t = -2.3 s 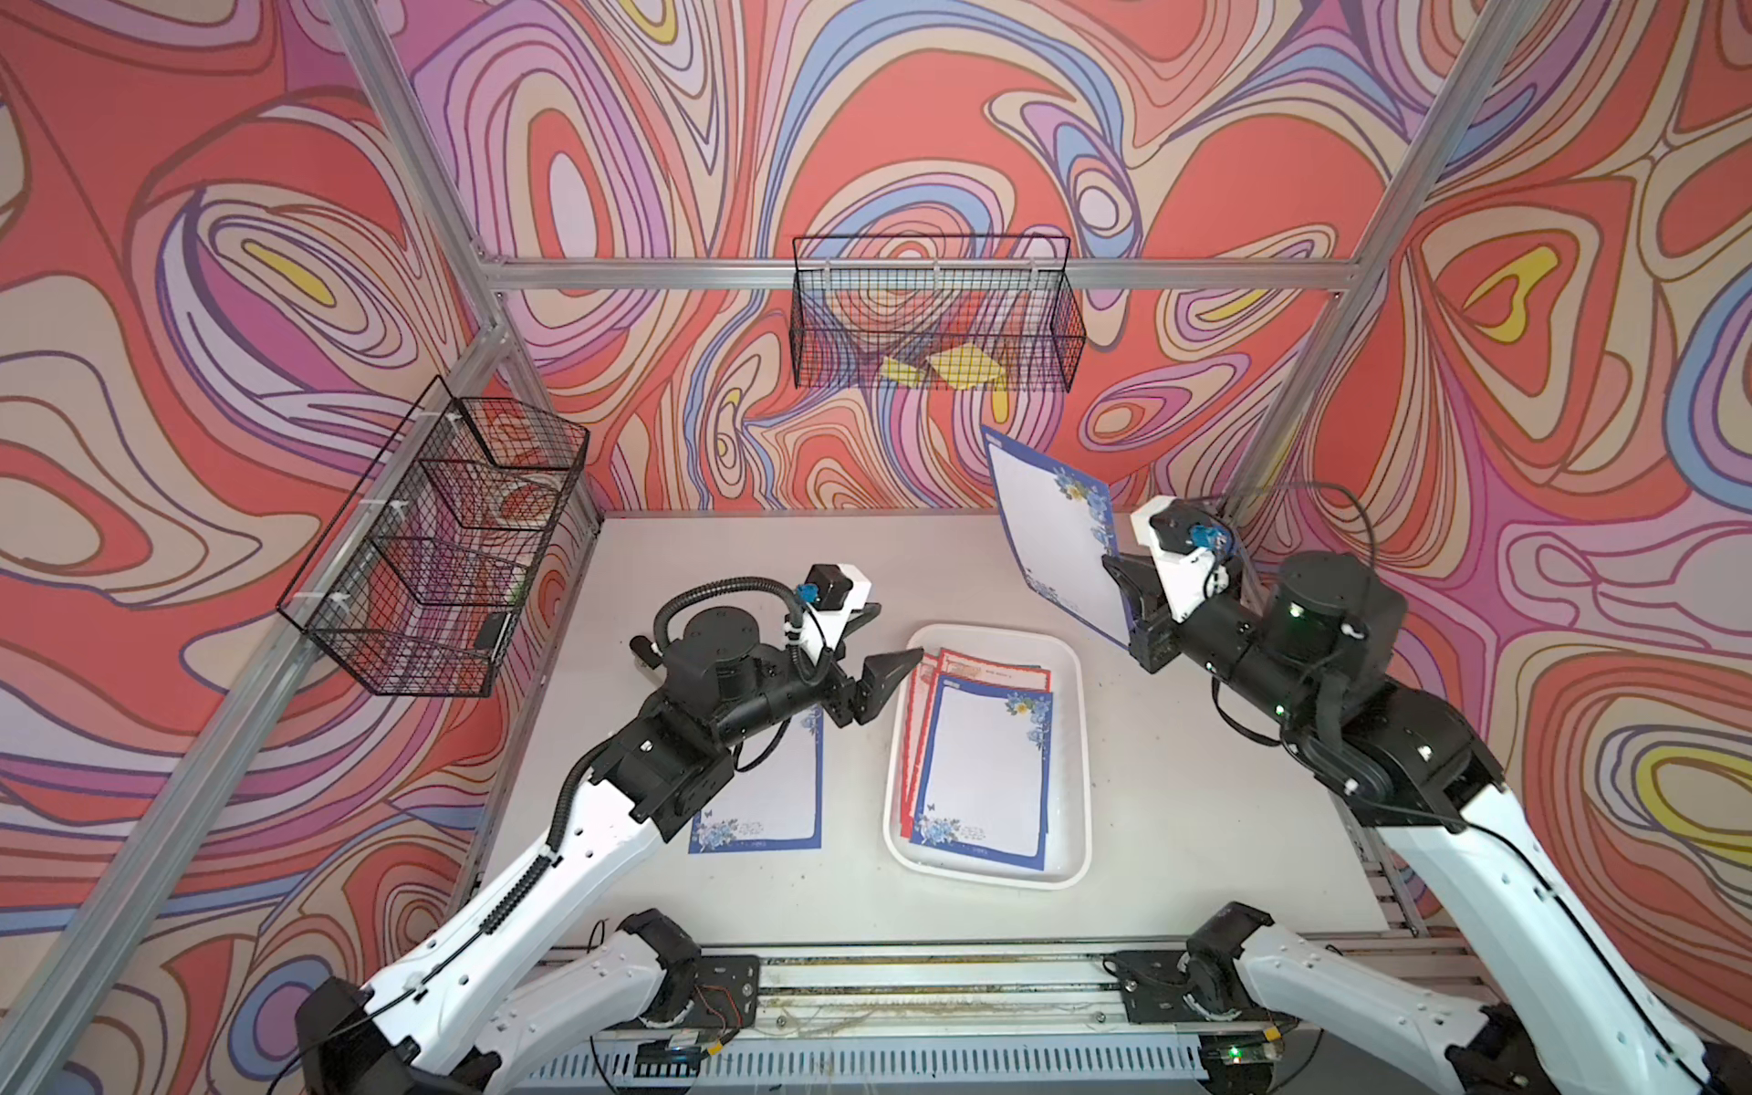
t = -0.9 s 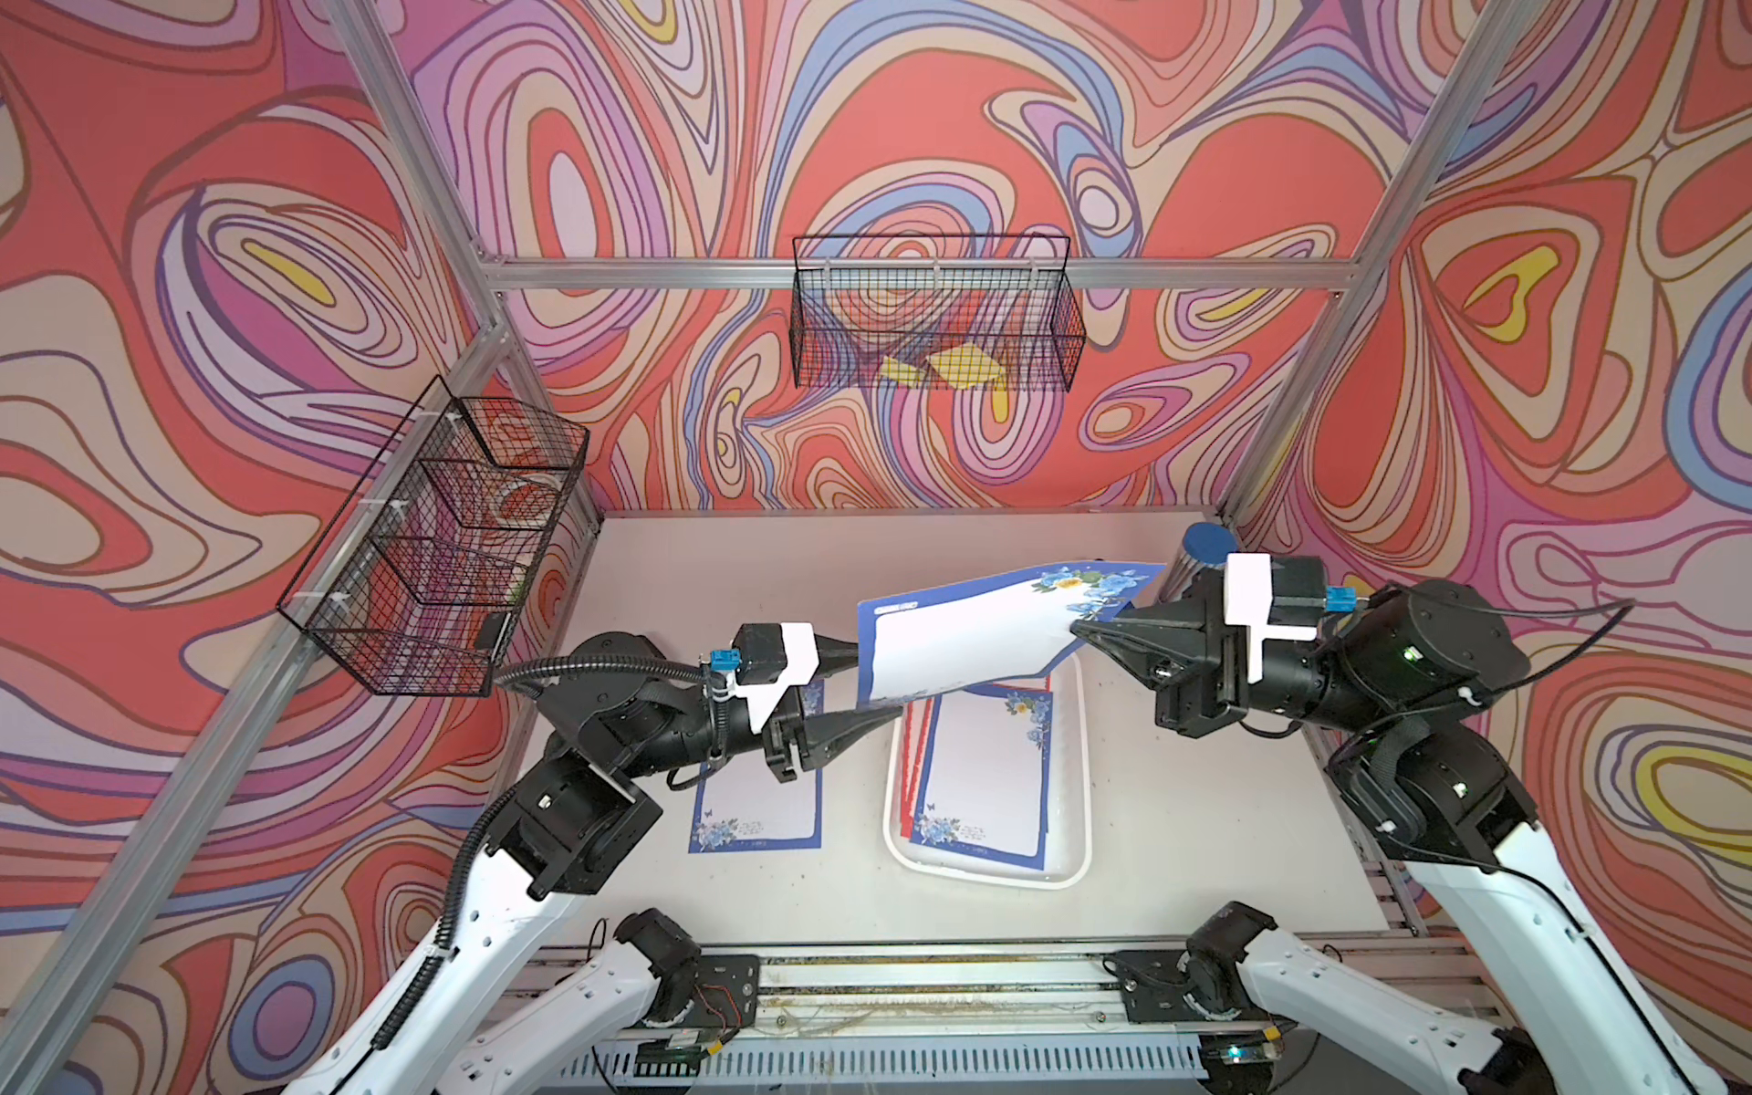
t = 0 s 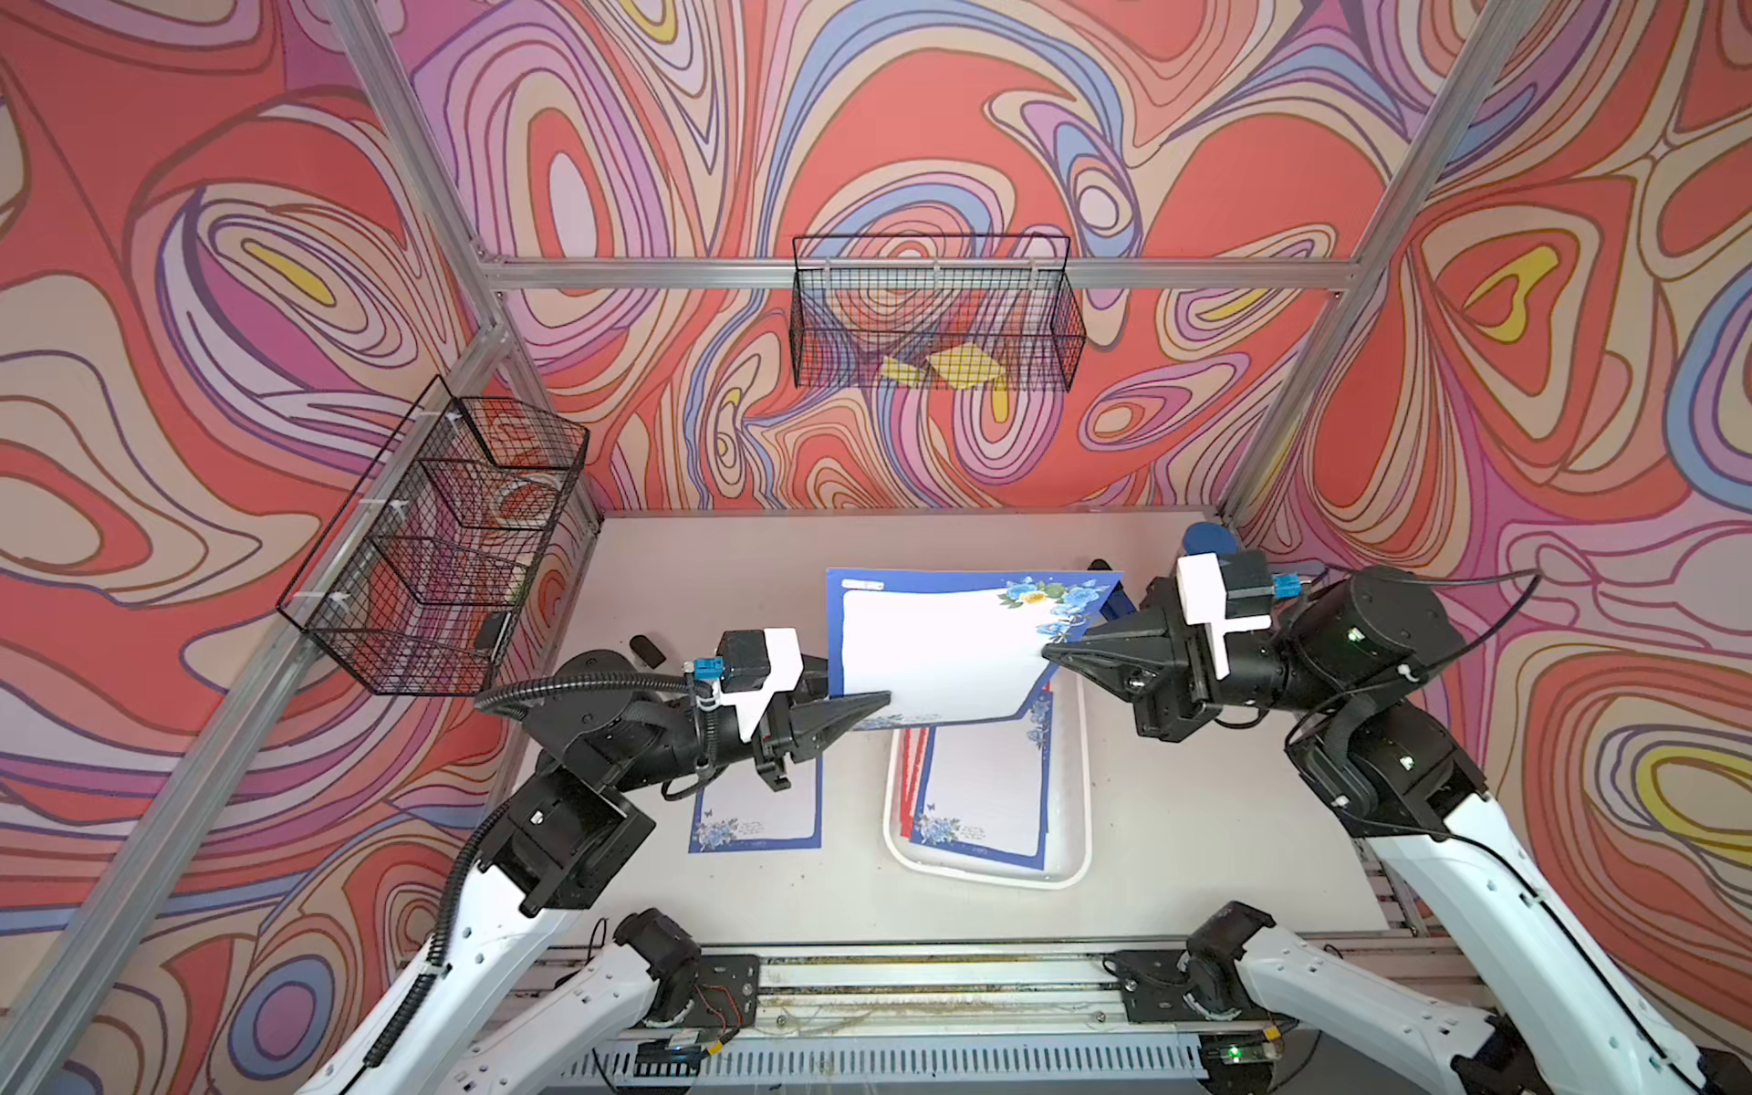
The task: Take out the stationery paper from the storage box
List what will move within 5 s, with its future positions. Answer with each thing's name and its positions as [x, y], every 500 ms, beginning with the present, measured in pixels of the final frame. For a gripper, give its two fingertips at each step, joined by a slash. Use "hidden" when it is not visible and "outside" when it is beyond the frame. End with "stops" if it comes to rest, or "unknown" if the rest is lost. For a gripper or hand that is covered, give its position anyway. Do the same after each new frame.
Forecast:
blue floral stationery sheet: [955, 646] [950, 654] [945, 652] [938, 653] [936, 656] [927, 648] [878, 621] [823, 630] [787, 684] [791, 721] [788, 745]
robot's left gripper: [882, 669]/[889, 696] [882, 665]/[889, 693] [892, 665]/[897, 688] [892, 669]/[896, 686] [881, 677]/[883, 684] [873, 651]/[874, 653] [834, 635]/[836, 636] [813, 633]/[815, 634] [779, 677]/[781, 677] [766, 704]/[767, 704] [761, 728]/[763, 728]
robot's right gripper: [1046, 645]/[1045, 644] [1043, 651]/[1043, 650] [1035, 652]/[1035, 651] [1031, 654]/[1031, 653] [1028, 655]/[1028, 654] [1018, 642]/[1018, 641] [1000, 609]/[1004, 590] [1000, 579]/[1007, 564] [997, 587]/[1003, 573] stops

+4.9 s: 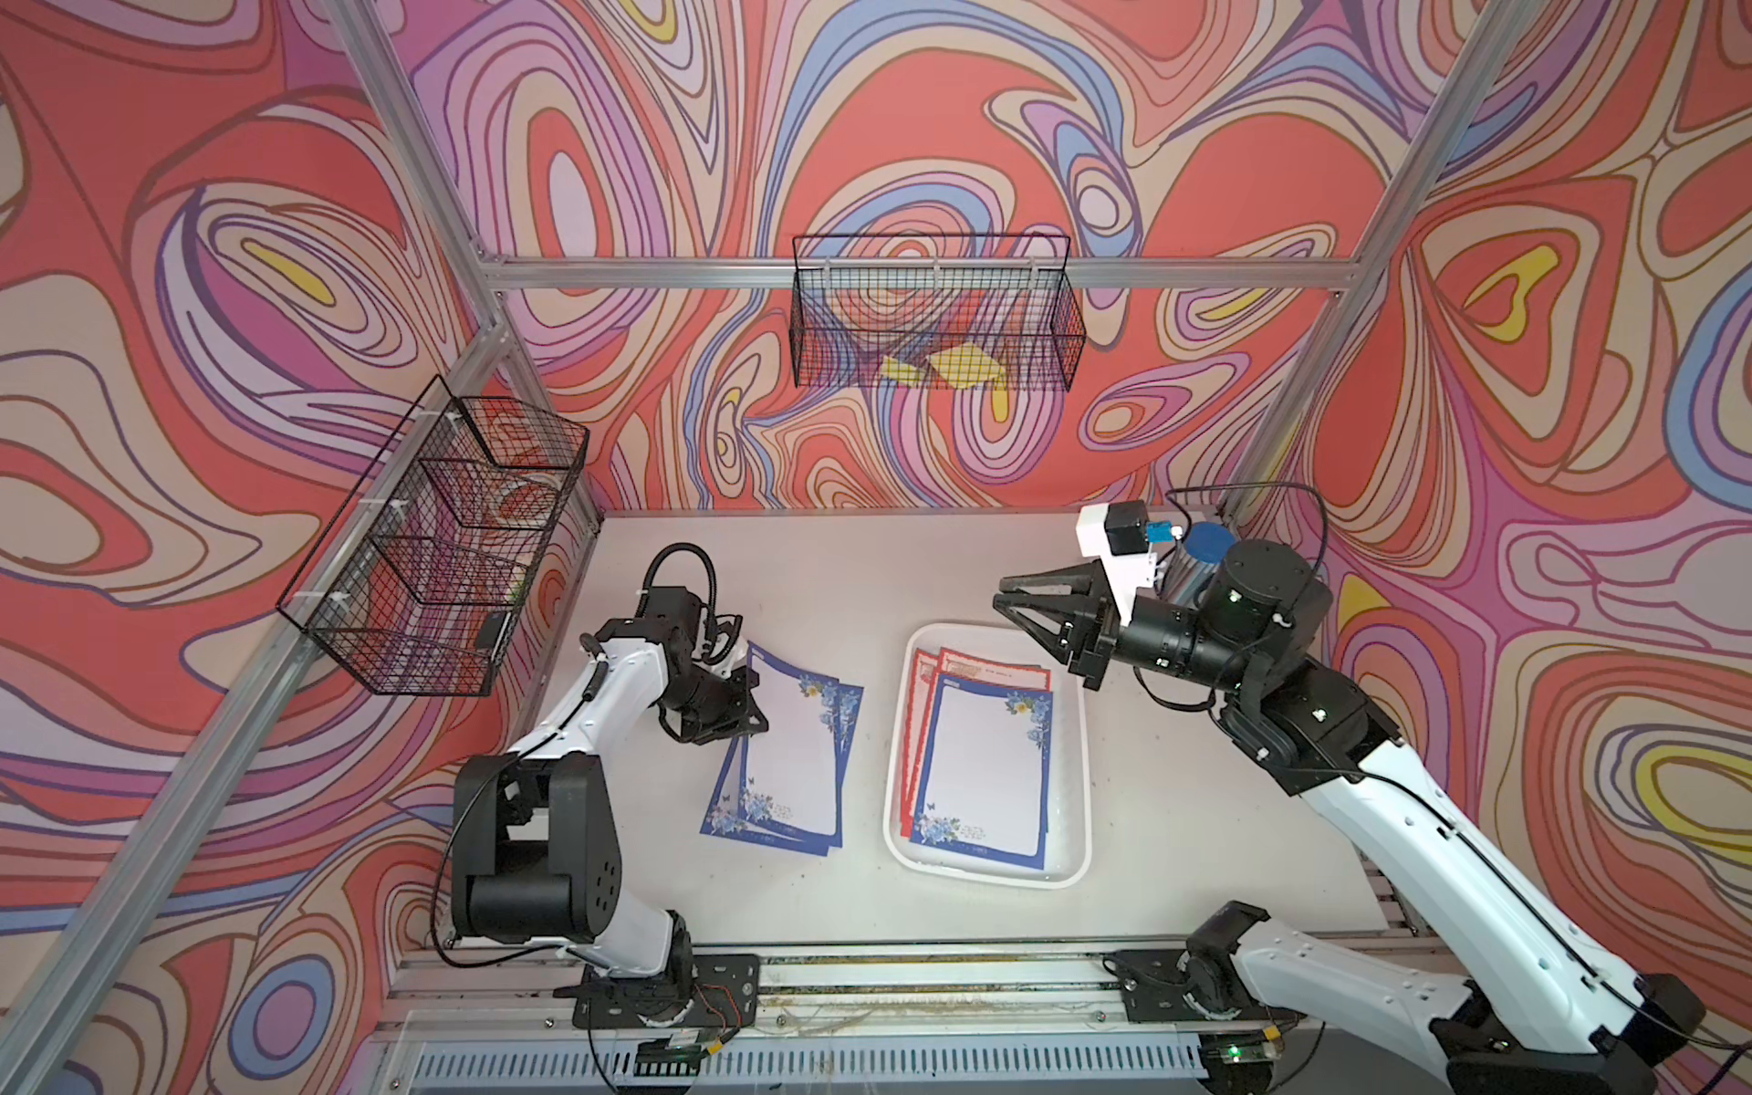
blue floral stationery sheet: [791, 747] [783, 725] [785, 710] [791, 725] [786, 737] [781, 748] [774, 759] stops
robot's left gripper: [765, 728]/[766, 728] [768, 698]/[770, 698] [780, 690]/[781, 689] [789, 698]/[791, 698] [780, 713]/[781, 713] [769, 724]/[770, 723] [753, 736]/[763, 733] [728, 742]/[762, 735] [705, 737]/[755, 730] [751, 651]/[798, 656] [842, 700]/[883, 710]
robot's right gripper: [995, 600]/[1001, 586] [996, 604]/[1002, 590] [987, 602]/[993, 589] [986, 605]/[991, 593] [979, 610]/[984, 598] [973, 611]/[978, 600] [974, 610]/[980, 599] [975, 601]/[981, 590] [979, 577]/[991, 567] [1014, 646]/[1044, 643] [1031, 721]/[1071, 726]

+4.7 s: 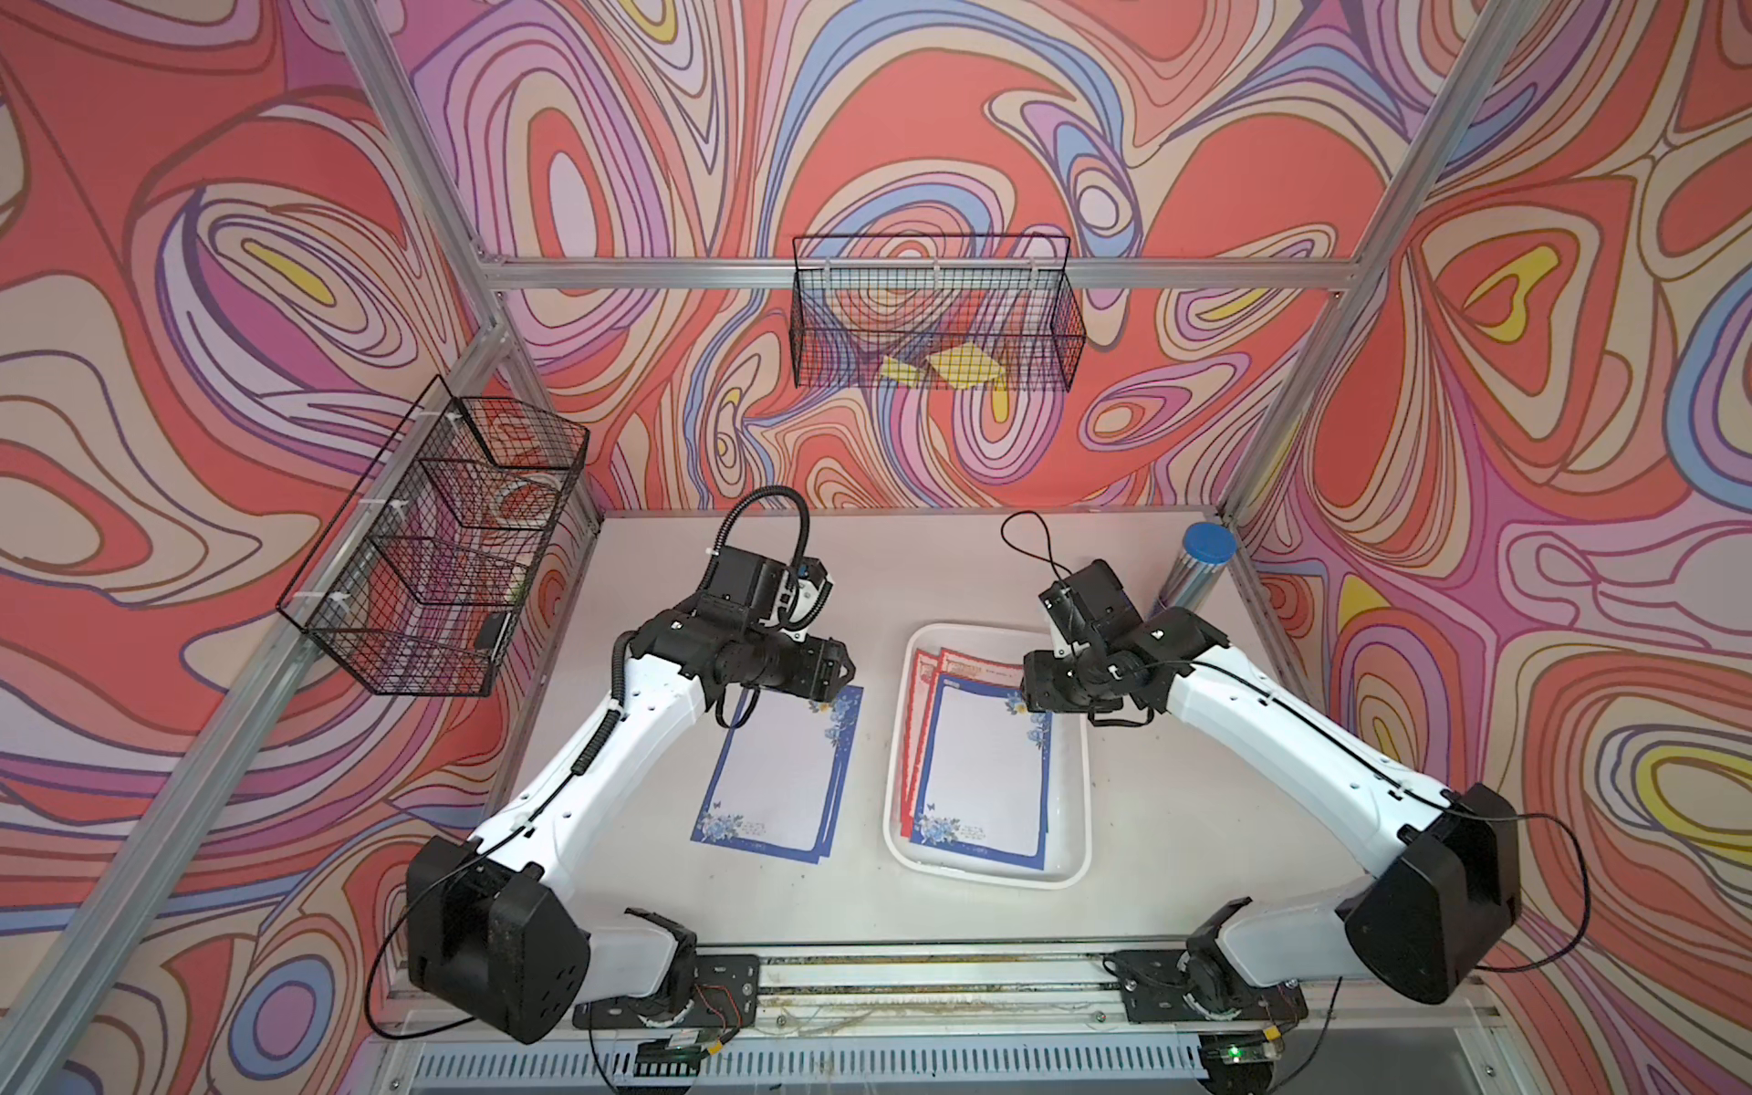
robot's left gripper: [805, 660]/[850, 672] [858, 708]/[897, 719] [866, 720]/[906, 731] [865, 728]/[905, 740] stops
robot's right gripper: [1023, 690]/[1061, 690] [1024, 727]/[1065, 733] [1011, 738]/[1053, 744] [1007, 739]/[1056, 748] [1002, 743]/[1050, 754] [1003, 741]/[1040, 751] [993, 733]/[1037, 746] [1003, 743]/[1050, 754] [1000, 744]/[1046, 756] stops

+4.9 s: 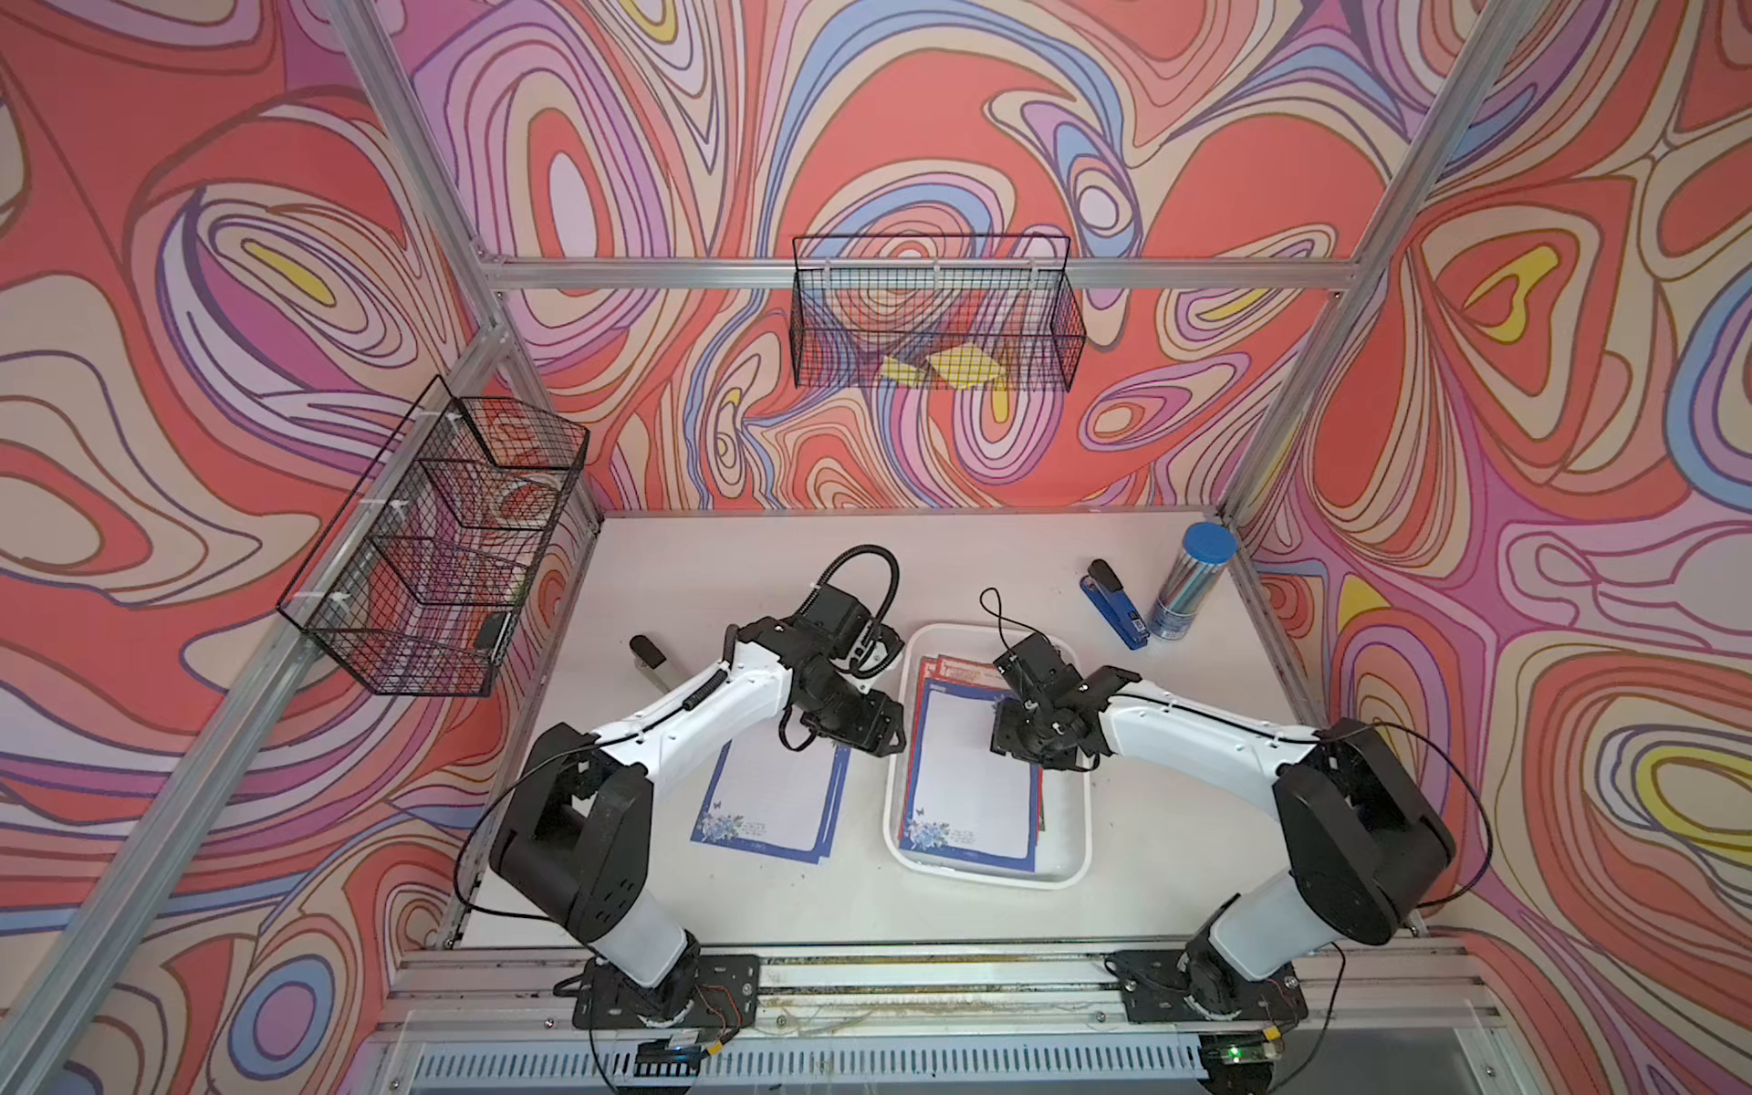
blue floral stationery sheet: [972, 775] [972, 775] [966, 775] [966, 775] [964, 775] [961, 775] [952, 779] [945, 779] [955, 771] [967, 757] [974, 735]
white storage box: [988, 756] [988, 756] [988, 756] [988, 756] [988, 756] [988, 756] [993, 774] [997, 798] [1004, 781] [1013, 759] [1016, 753]
robot's left gripper: [862, 734]/[903, 747] [863, 735]/[904, 749] [865, 737]/[905, 751] [864, 739]/[905, 752] [869, 746]/[910, 759] [887, 759]/[913, 767] [897, 764]/[907, 767] [902, 765]/[908, 767] [908, 767]/[914, 767] [919, 760]/[925, 759] [896, 754]/[931, 746]
robot's right gripper: [995, 739]/[1029, 748] [1000, 744]/[1042, 754] [997, 742]/[1031, 751] [999, 744]/[1034, 753] [994, 750]/[1023, 758] [998, 750]/[1020, 757] [994, 746]/[1001, 748] [982, 747]/[990, 748] [979, 745]/[987, 748] [985, 730]/[991, 732] [993, 721]/[994, 721]

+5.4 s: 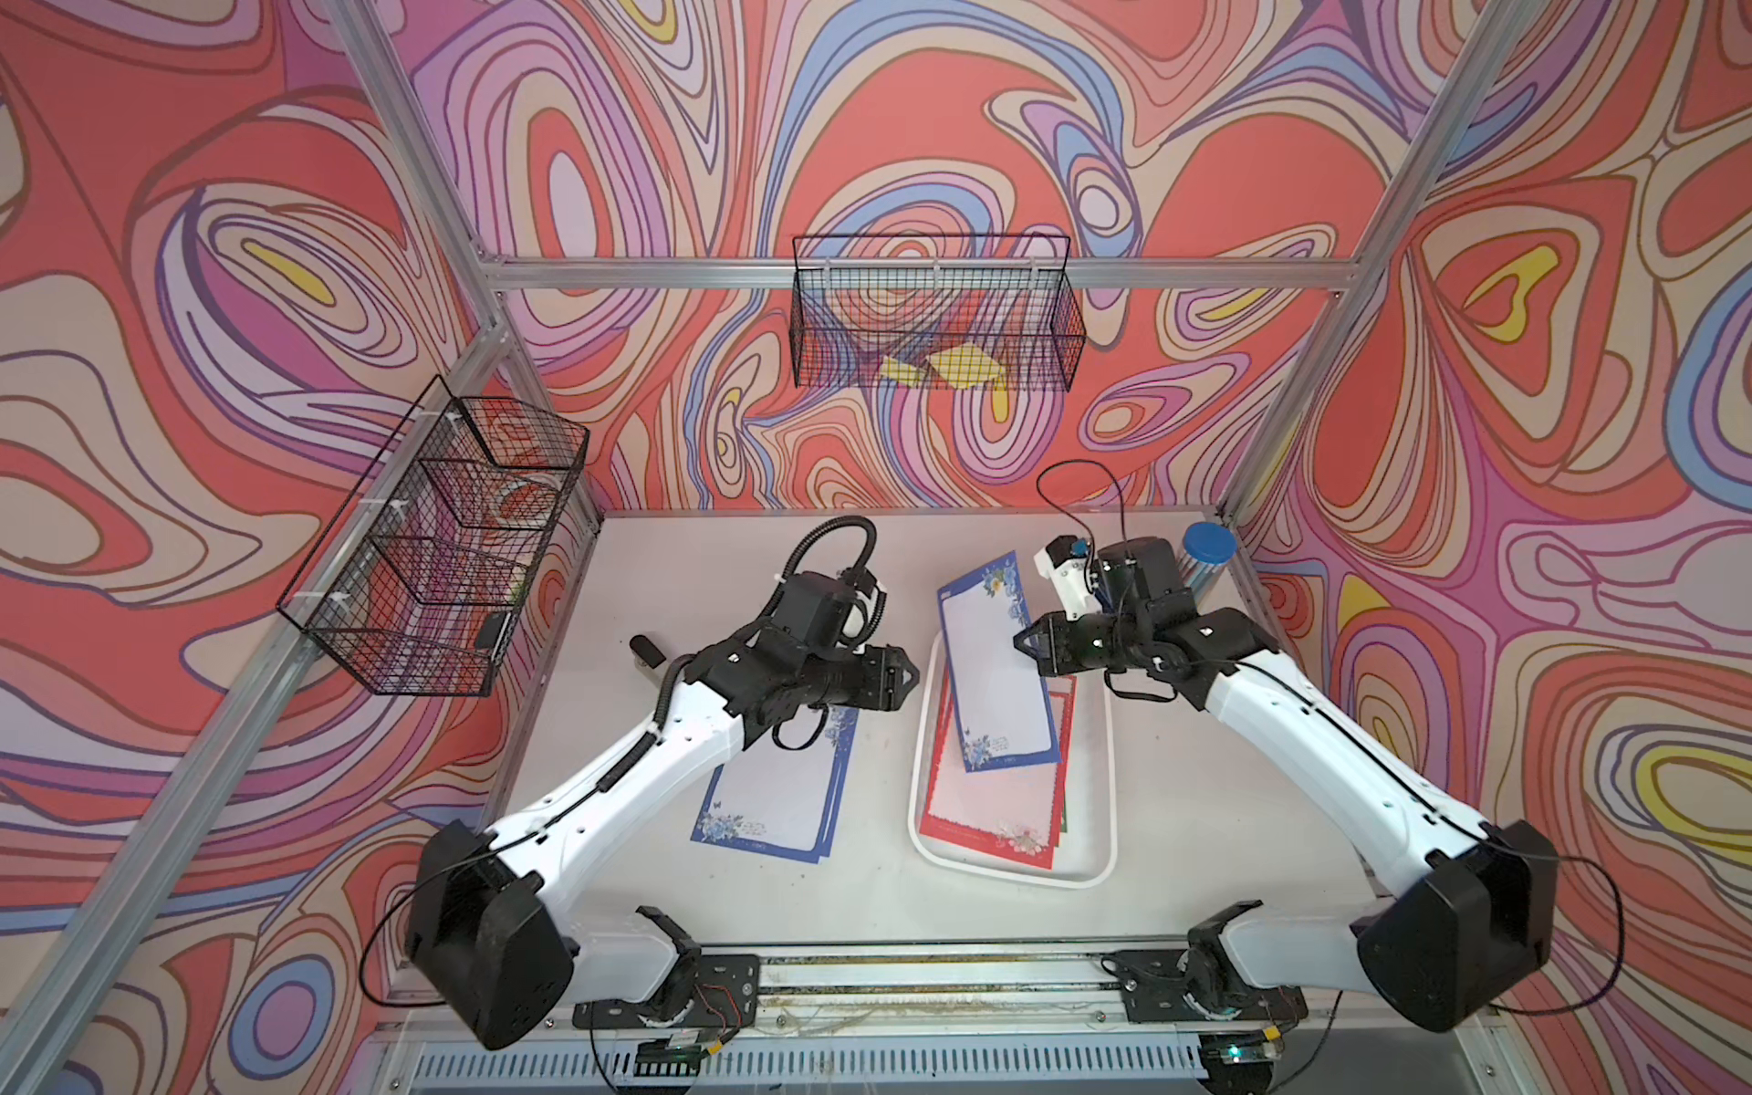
blue floral stationery sheet: [996, 665] [1035, 550] [1002, 580] [1002, 613] [986, 606] [959, 599] [887, 626] [822, 684] [796, 723] [788, 737] [787, 745]
robot's left gripper: [877, 674]/[918, 679] [842, 604]/[891, 662] [872, 618]/[907, 687] [885, 645]/[901, 689] [908, 659]/[909, 661] [884, 632]/[885, 634] [835, 672]/[837, 673] [796, 704]/[798, 704] [793, 714]/[794, 714] [777, 729]/[778, 729] [781, 726]/[783, 725]
robot's right gripper: [1017, 643]/[1017, 642] [1072, 570]/[1073, 570] [1070, 597]/[1070, 596] [1071, 608]/[1071, 607] [1052, 611]/[1052, 610] [1040, 612]/[1051, 555] [1030, 576]/[1059, 536] [1046, 550]/[1090, 530] [1052, 560]/[1100, 555] [1042, 565]/[1089, 562] [1040, 567]/[1087, 564]

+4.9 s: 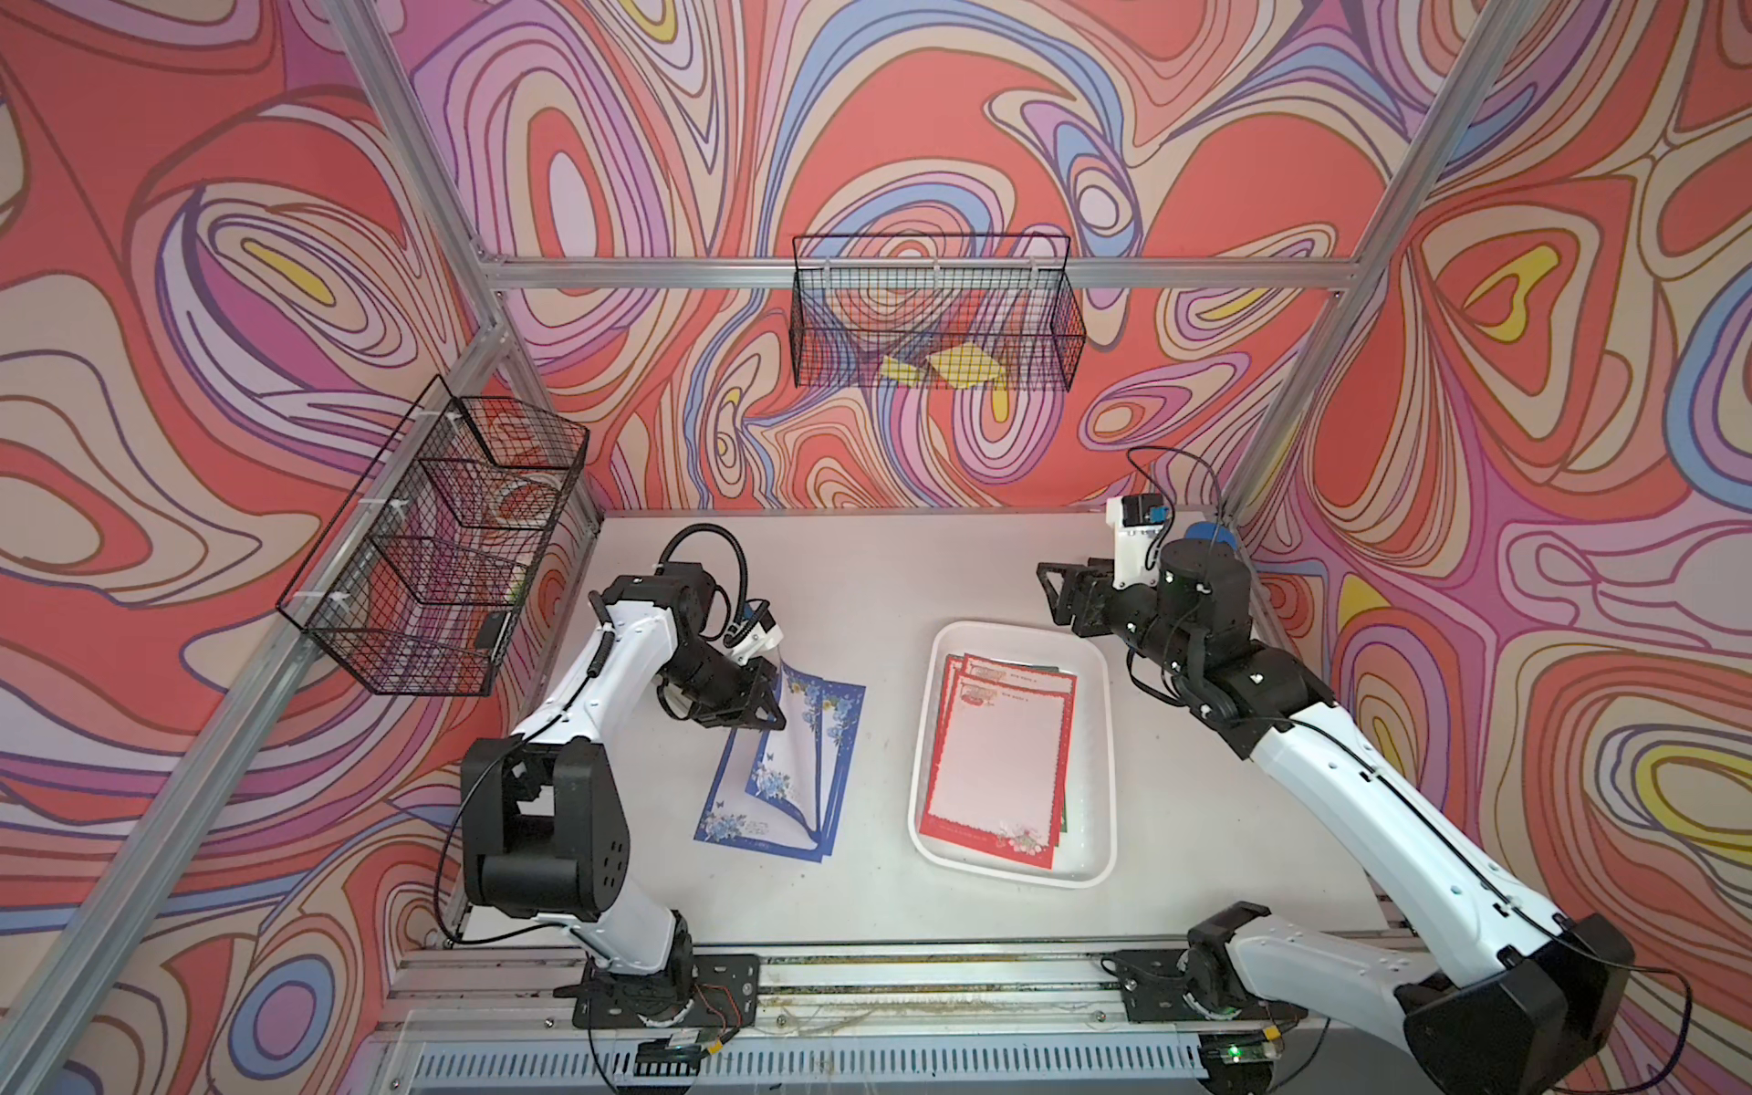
blue floral stationery sheet: [786, 753] [794, 712] [791, 731] [788, 745] stops
robot's left gripper: [781, 727]/[783, 726] [784, 706]/[785, 706] [782, 720]/[783, 720] [761, 730]/[762, 730] [743, 735]/[758, 734] [716, 731]/[747, 732] [706, 638]/[742, 643] [855, 629]/[890, 656] [894, 696]/[928, 711] [899, 715]/[930, 726] [902, 721]/[931, 730]
robot's right gripper: [1041, 567]/[1088, 564] [1040, 569]/[1086, 568] [1043, 568]/[1089, 567] [1046, 572]/[1092, 571] [1045, 577]/[1092, 575] [1047, 592]/[1095, 593] [1052, 625]/[1099, 631] [1054, 660]/[1093, 666] [1036, 688]/[1075, 689] stops

